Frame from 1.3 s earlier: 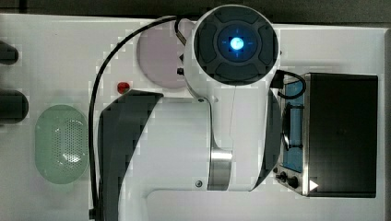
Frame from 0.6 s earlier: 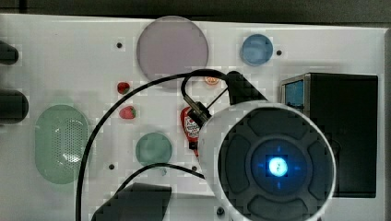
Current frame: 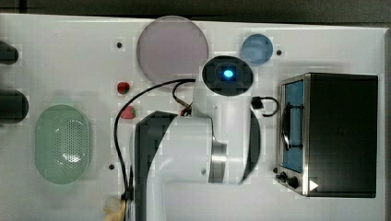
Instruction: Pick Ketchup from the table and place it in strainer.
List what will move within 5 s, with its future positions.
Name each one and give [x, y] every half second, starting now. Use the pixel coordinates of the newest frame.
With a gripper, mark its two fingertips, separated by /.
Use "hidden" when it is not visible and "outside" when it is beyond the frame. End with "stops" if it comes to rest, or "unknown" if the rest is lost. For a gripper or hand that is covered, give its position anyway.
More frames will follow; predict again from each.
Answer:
red ketchup bottle: [192, 129] [192, 129] [192, 129] [192, 129] hidden hidden [170, 109] [106, 116] [50, 136] [64, 143] [65, 143]
gripper: [223, 148]/[193, 131] [219, 135]/[189, 131] [216, 120]/[188, 120] [210, 133]/[185, 135] [205, 137]/[186, 139] [207, 127]/[188, 129] [196, 123]/[172, 126] [120, 125]/[94, 128] [60, 141]/[35, 142] [75, 148]/[46, 145] [75, 145]/[44, 138]

